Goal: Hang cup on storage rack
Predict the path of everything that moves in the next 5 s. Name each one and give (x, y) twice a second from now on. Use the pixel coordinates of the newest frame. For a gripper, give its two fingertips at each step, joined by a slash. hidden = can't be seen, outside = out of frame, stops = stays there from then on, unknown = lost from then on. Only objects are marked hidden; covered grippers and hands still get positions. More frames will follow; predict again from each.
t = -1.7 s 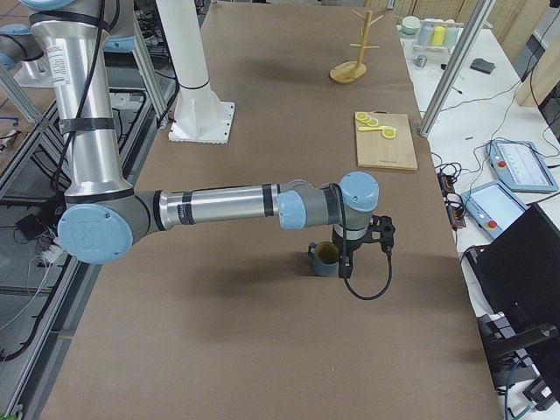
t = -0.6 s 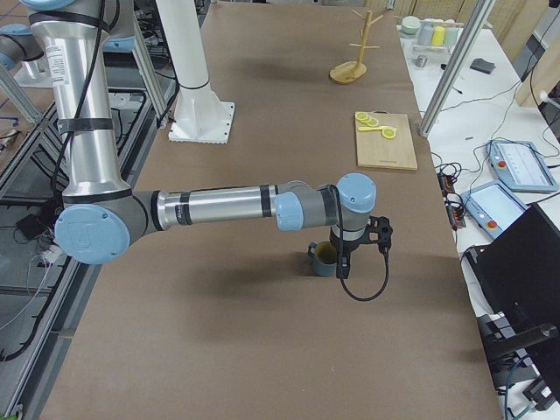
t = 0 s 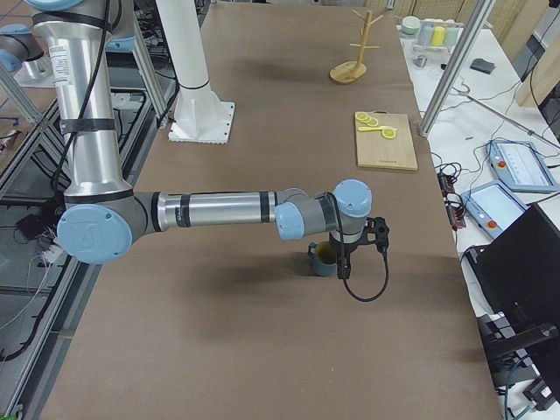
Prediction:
dark blue cup with yellow inside: (325, 259) (325, 259) (325, 259) (325, 259) (328, 256) (326, 229) (317, 179) (309, 129) (304, 125) (299, 123) (295, 120)
right gripper: (343, 279)/(343, 271) (339, 280)/(339, 272) (337, 282)/(337, 274) (336, 284)/(336, 276) (339, 277)/(338, 270) (336, 244)/(334, 238) (324, 190)/(323, 185) (313, 135)/(311, 132) (308, 130)/(307, 126) (303, 126)/(303, 122) (299, 121)/(300, 118)
left gripper: outside outside outside outside outside outside outside (321, 24)/(325, 23) (310, 40)/(314, 38) (298, 56)/(302, 54) (286, 72)/(291, 70)

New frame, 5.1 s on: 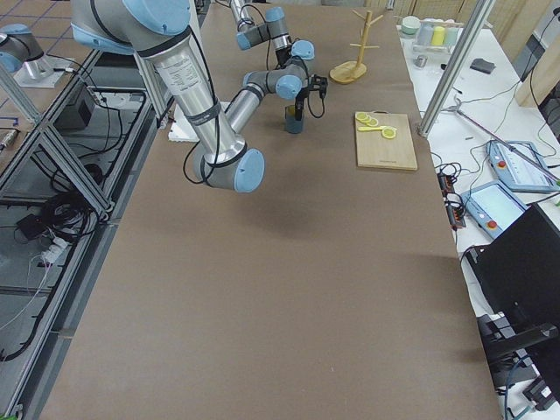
dark blue cup with yellow inside: (294, 120) (294, 120) (294, 120) (294, 120) (294, 120) (298, 114) (306, 103) (314, 92) (331, 73) (354, 49) (360, 41)
right gripper: (298, 121)/(299, 117) (306, 128)/(308, 125) (313, 135)/(316, 132) (317, 140)/(320, 138) (317, 142)/(321, 140) (318, 148)/(322, 145) (320, 157)/(323, 154) (322, 166)/(325, 162) (324, 186)/(326, 182) (326, 213)/(327, 208) (326, 215)/(328, 210)
left gripper: (284, 73)/(290, 72) (284, 82)/(290, 80) (284, 90)/(290, 88) (283, 97)/(289, 94) (282, 101)/(288, 98) (286, 101)/(291, 98) (293, 96)/(298, 93) (301, 92)/(305, 89) (318, 76)/(322, 72) (343, 51)/(347, 45) (350, 41)/(353, 35)

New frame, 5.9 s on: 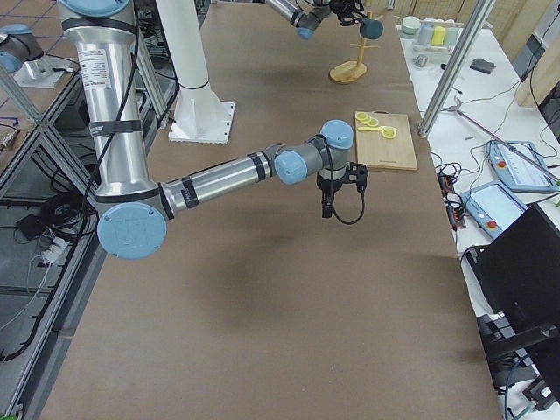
right gripper: (326, 218)/(328, 213) (326, 218)/(328, 213) (326, 218)/(328, 213) (326, 218)/(328, 213) (327, 219)/(329, 213) (327, 220)/(329, 214) (328, 221)/(330, 216) (332, 232)/(333, 226) (335, 243)/(336, 236) (330, 260)/(331, 253) (323, 279)/(324, 271)
left gripper: (362, 23)/(366, 18) (361, 23)/(365, 18) (360, 23)/(363, 19) (358, 24)/(363, 19) (348, 24)/(353, 20) (333, 22)/(339, 21) (318, 21)/(326, 22) (317, 19)/(323, 18) (316, 18)/(320, 15) outside outside

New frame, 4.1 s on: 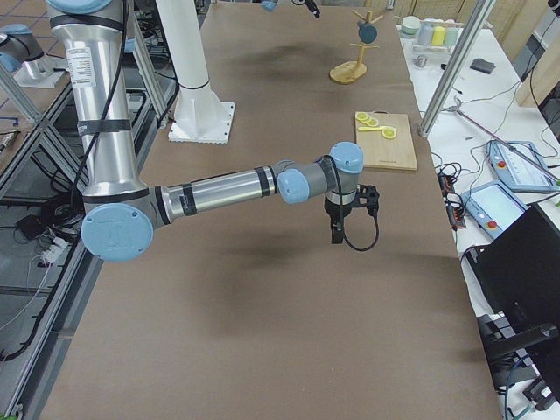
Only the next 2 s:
right gripper: (336, 244)/(337, 238) (329, 263)/(330, 256) (322, 281)/(323, 274) (316, 300)/(316, 292) (315, 302)/(315, 294)
left gripper: (316, 18)/(319, 15) outside outside outside (295, 9)/(297, 8)

